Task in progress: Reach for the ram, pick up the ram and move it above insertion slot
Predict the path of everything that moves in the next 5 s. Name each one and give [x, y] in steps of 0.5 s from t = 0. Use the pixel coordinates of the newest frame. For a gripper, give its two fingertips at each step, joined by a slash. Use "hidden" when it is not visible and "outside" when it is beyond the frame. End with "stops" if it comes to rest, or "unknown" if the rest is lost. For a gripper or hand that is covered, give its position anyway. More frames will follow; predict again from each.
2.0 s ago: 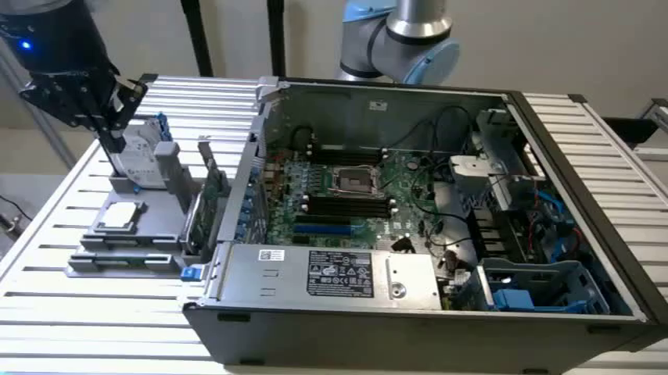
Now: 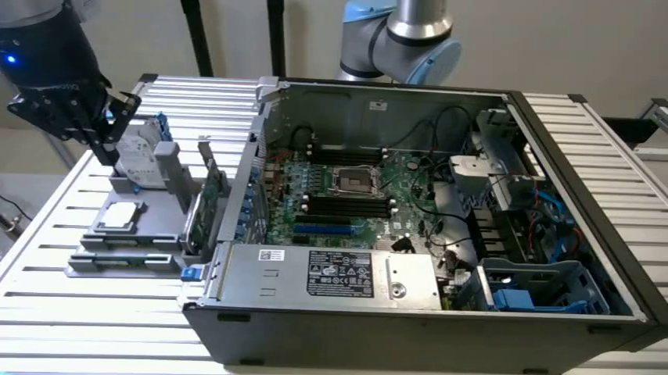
gripper: [114, 163]/[113, 163] [108, 177]/[107, 177] [102, 190]/[102, 190] [101, 191]/[100, 191] stops

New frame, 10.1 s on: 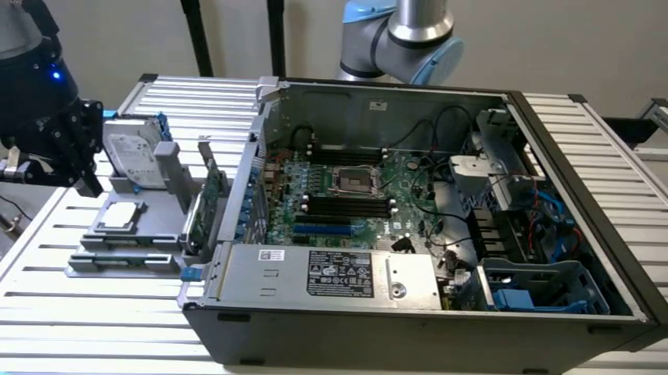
gripper: [95, 195]/[94, 196] [99, 189]/[90, 202] [103, 187]/[88, 208] [106, 192]/[91, 213] [108, 197]/[94, 218] [110, 202]/[98, 223] [113, 207]/[101, 227] [115, 211]/[103, 232] [118, 216]/[106, 236] [120, 220]/[108, 240] [121, 224]/[110, 245]

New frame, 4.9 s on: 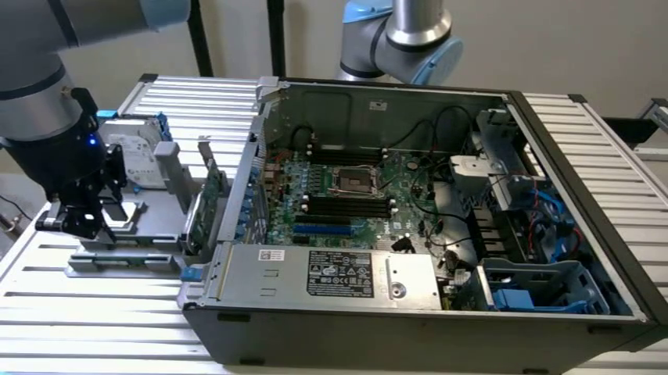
gripper: [121, 224]/[110, 244] [122, 228]/[112, 248] [124, 233]/[113, 253] [125, 237]/[115, 257] [127, 241]/[117, 261] [128, 245]/[119, 265] [130, 249]/[121, 269] [132, 252]/[123, 272] stops

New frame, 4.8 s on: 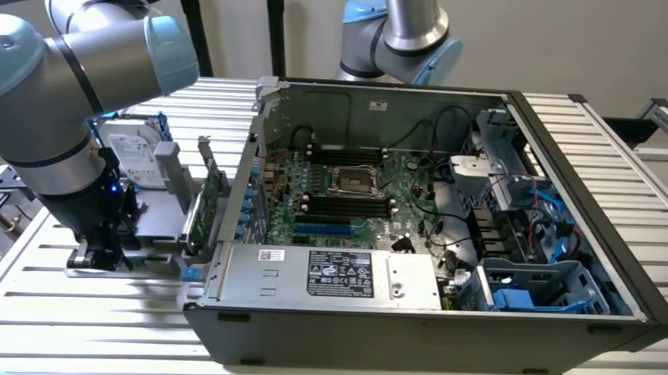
green RAM stick: [123, 261] [123, 261] [123, 261] [124, 260] [124, 259] [124, 259] [124, 259] [124, 259] [123, 258] [119, 253] [113, 246]
gripper: [133, 253]/[125, 273] [133, 253]/[125, 273] [131, 260]/[128, 267] [130, 262]/[129, 265] [130, 262]/[129, 265] [130, 262]/[129, 265] [130, 262]/[129, 265] [130, 262]/[129, 265] [130, 262]/[129, 264] [128, 259]/[127, 262] [124, 253]/[123, 255]

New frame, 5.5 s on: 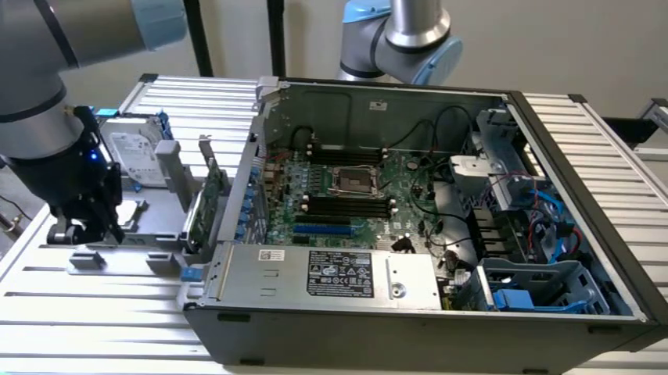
green RAM stick: [105, 236] [103, 228] [101, 220] [103, 211] [110, 201] [118, 192] [125, 183] [136, 175] [153, 170] [170, 165] [188, 159]
gripper: [118, 244]/[117, 246] [112, 234]/[111, 237] [109, 225]/[108, 228] [108, 214]/[107, 217] [109, 203]/[108, 206] [118, 194]/[117, 196] [130, 185]/[129, 187] [146, 176]/[145, 178] [163, 168]/[162, 170] [182, 163]/[182, 166] [202, 160]/[202, 162]

